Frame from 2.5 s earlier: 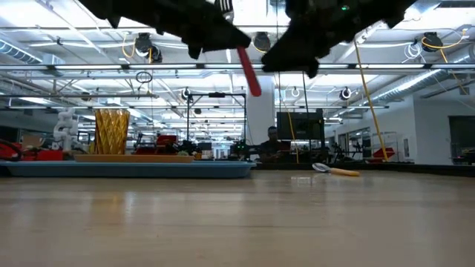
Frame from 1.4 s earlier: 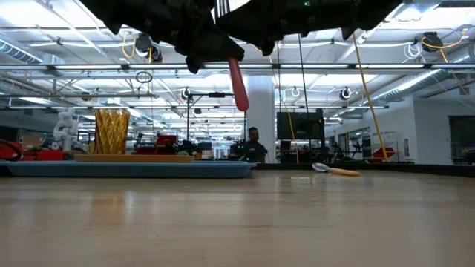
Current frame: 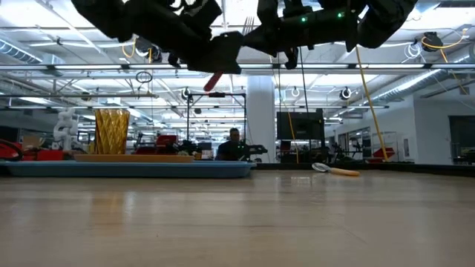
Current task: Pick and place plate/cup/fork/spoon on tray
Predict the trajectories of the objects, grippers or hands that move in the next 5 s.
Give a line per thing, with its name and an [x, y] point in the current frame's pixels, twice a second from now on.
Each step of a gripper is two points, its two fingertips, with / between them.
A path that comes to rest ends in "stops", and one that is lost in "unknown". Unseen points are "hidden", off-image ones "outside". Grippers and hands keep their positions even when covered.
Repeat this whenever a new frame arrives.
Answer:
fork with red handle: [229, 54] [230, 60] [230, 65] [227, 65] [225, 69] [214, 93] [206, 125] [203, 148] [207, 156] hidden hidden
robot's left gripper: [230, 69]/[241, 70] [230, 64]/[236, 66] [227, 70]/[238, 71] [228, 77]/[235, 77] [231, 77]/[235, 77] [225, 95]/[229, 94] [214, 129]/[218, 127] [211, 156]/[216, 154] [205, 164]/[212, 161] [209, 141]/[216, 138] [207, 94]/[213, 92]
robot's right gripper: [242, 42]/[242, 42] [243, 50]/[243, 50] [240, 49]/[240, 49] [241, 49]/[241, 49] [242, 51]/[243, 51] [250, 64]/[254, 64] [258, 82]/[262, 82] [260, 85]/[263, 84] [262, 89]/[265, 88] [265, 95]/[267, 93] [252, 95]/[254, 96]

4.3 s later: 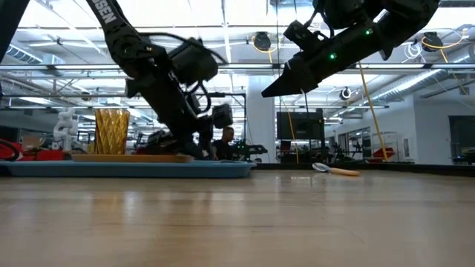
robot's left gripper: [206, 159]/[213, 156] [212, 107]/[218, 104] [199, 96]/[204, 94] [182, 110]/[186, 109] [184, 109]/[188, 109] [190, 107]/[194, 107] [199, 100]/[203, 100] [217, 115]/[220, 115] [223, 140]/[227, 139] [229, 145]/[235, 145] [224, 158]/[231, 160]
robot's right gripper: [263, 93]/[266, 92] [258, 91]/[260, 90] [235, 132]/[236, 131] [233, 162]/[233, 161] [238, 161]/[238, 161] [237, 153]/[237, 153] [234, 160]/[234, 160] [236, 152]/[236, 152] [264, 111]/[264, 111] [285, 84]/[285, 84] [294, 78]/[294, 78]

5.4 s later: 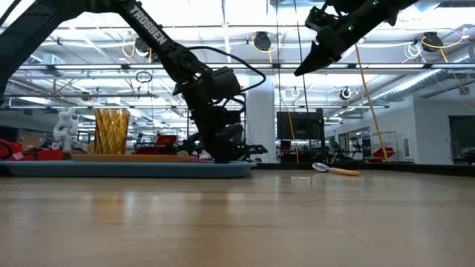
fork with red handle: [212, 160] [226, 153] [221, 162] [222, 162] [222, 162] [222, 162] [222, 162] [220, 162] [217, 162] stops
robot's left gripper: [227, 166]/[227, 166] [240, 154]/[240, 154] [230, 159]/[230, 159] [220, 164]/[226, 163] [233, 119]/[238, 118] [234, 141]/[235, 142] [228, 162]/[228, 162] [221, 167]/[221, 167] [216, 167]/[216, 167] [217, 160]/[217, 160] [218, 165]/[218, 165]

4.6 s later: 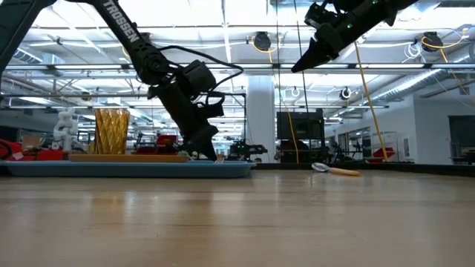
fork with red handle: [217, 162] [216, 162] [214, 162] [211, 162] [210, 162] [210, 162] [210, 162] [210, 162] [210, 161] [209, 159] [208, 156]
robot's left gripper: [216, 160]/[216, 160] [217, 165]/[217, 165] [212, 169]/[212, 169] [206, 165]/[206, 165] [214, 156]/[214, 156] [213, 162]/[213, 162] [209, 162]/[209, 162] [209, 161]/[209, 161] [213, 160]/[213, 160] [213, 166]/[213, 166] [212, 166]/[212, 166]

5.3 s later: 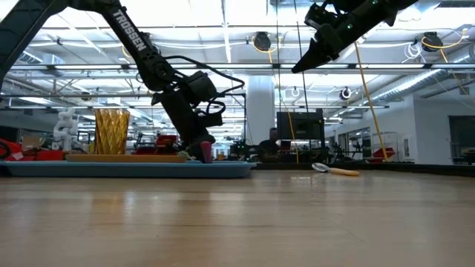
spoon with orange handle: [335, 171] [335, 171] [335, 171] [335, 171] [335, 171] [335, 171] [326, 171] [324, 171] [324, 171] [330, 171] [316, 169]
robot's left gripper: [212, 166]/[212, 166] [217, 144]/[217, 144] [211, 113]/[211, 113] [207, 90]/[207, 89] [205, 90]/[206, 90] [208, 87]/[209, 86] [209, 84]/[209, 83] [198, 91]/[198, 91] [197, 92]/[197, 92] [190, 97]/[190, 97] [186, 98]/[186, 98]
robot's right gripper: [293, 70]/[293, 70] [293, 70]/[293, 70] [300, 78]/[300, 78] [322, 120]/[325, 120] [320, 154]/[331, 152] [326, 170]/[336, 168] [312, 165]/[313, 165] [291, 147]/[292, 147] [310, 155]/[319, 155] [323, 168]/[334, 167] [324, 176]/[326, 176]

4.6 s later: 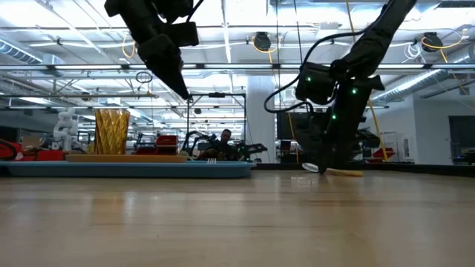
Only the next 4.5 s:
spoon with orange handle: [332, 171] [312, 169] [270, 133] [229, 119] [221, 127] [225, 141] [232, 154] [236, 159] [237, 161] [237, 163]
robot's left gripper: [187, 98]/[187, 98] [186, 98]/[186, 98] [173, 105]/[173, 105] [155, 110]/[155, 110] [135, 83]/[134, 83] [134, 48]/[133, 48] [139, 48]/[138, 48] [142, 45]/[142, 44] stops
robot's right gripper: [324, 172]/[334, 171] [319, 174]/[321, 174] [264, 132]/[266, 133] [226, 107]/[229, 108] [220, 125]/[222, 126] [225, 140]/[227, 141] [235, 150]/[237, 151] [237, 156]/[240, 157] [240, 160]/[244, 162] [237, 158]/[242, 160]

